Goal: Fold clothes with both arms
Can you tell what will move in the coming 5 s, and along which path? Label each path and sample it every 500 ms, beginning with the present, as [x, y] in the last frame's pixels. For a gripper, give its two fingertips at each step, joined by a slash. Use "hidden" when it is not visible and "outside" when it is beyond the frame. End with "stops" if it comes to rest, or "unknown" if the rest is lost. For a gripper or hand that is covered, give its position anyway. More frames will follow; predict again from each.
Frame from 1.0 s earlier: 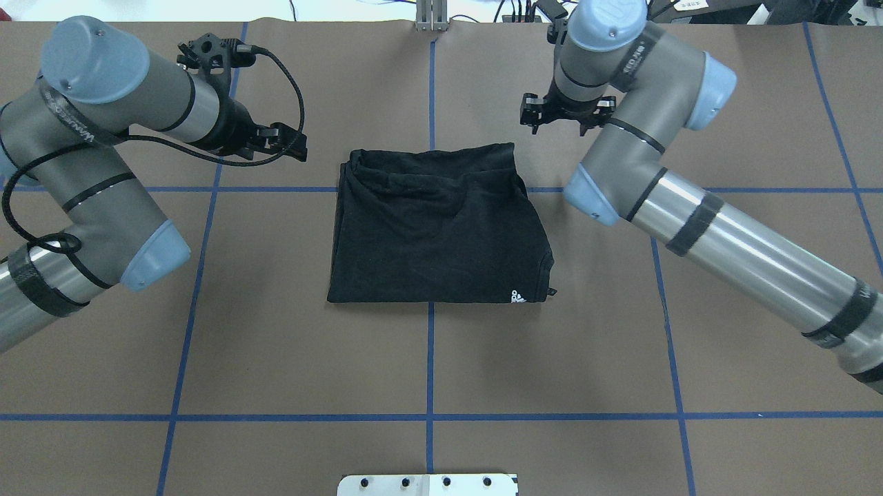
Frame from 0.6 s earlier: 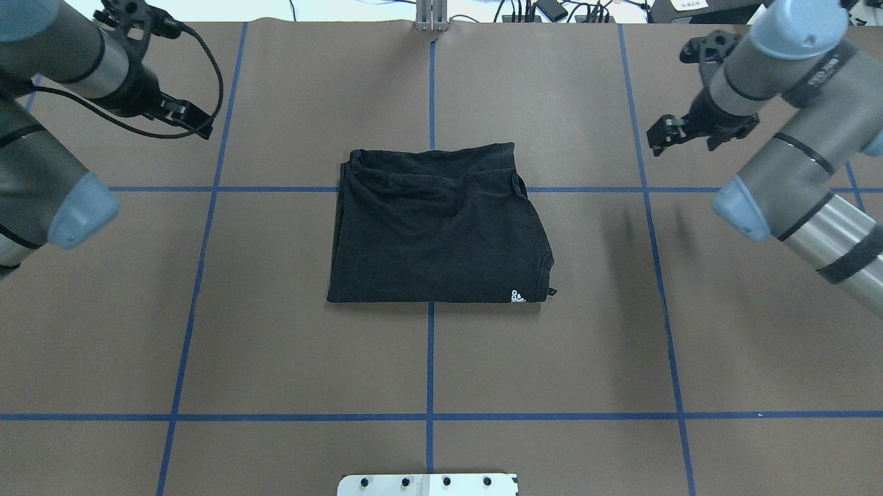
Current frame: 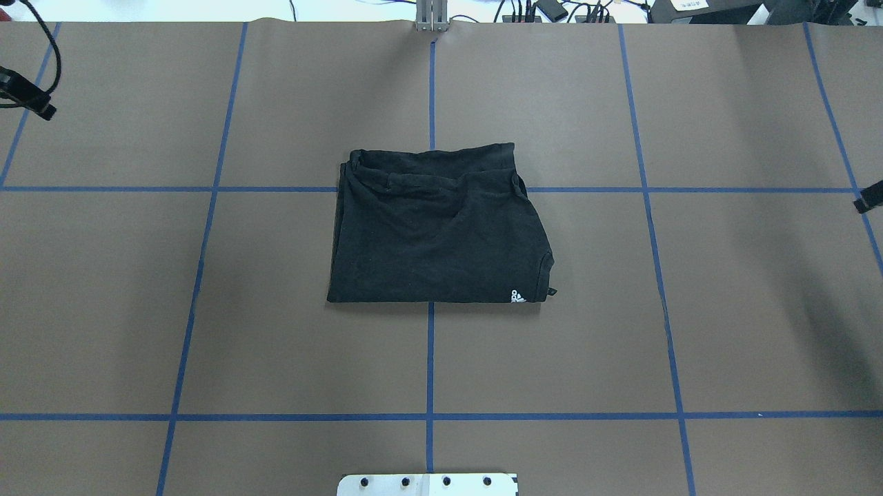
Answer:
robot's left gripper: outside/[48, 114] outside outside outside outside outside outside outside stops
robot's right gripper: [863, 208]/outside outside outside stops

